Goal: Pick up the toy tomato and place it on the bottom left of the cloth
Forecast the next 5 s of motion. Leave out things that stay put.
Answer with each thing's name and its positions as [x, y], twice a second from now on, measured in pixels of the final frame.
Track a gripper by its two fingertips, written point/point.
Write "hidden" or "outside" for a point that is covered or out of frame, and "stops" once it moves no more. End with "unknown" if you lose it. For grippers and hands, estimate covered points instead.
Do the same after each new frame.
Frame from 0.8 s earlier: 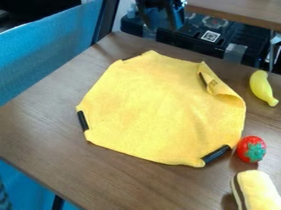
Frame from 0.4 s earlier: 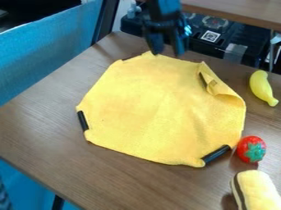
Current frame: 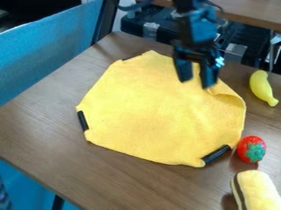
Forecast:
red toy tomato: [251, 149] [251, 149] [251, 149] [256, 156] [258, 157] [247, 152] [213, 126] [176, 96] [140, 66] [115, 95] [113, 102]
black robot gripper: [185, 81]/[209, 87] [228, 111]/[255, 124] [246, 137]/[273, 154] [244, 145]/[271, 164] [242, 151]/[269, 167] [232, 151]/[259, 163] [199, 128]/[225, 135] [162, 101]/[186, 102] [126, 73]/[148, 68] [99, 99]/[121, 97] [93, 97]/[116, 96]

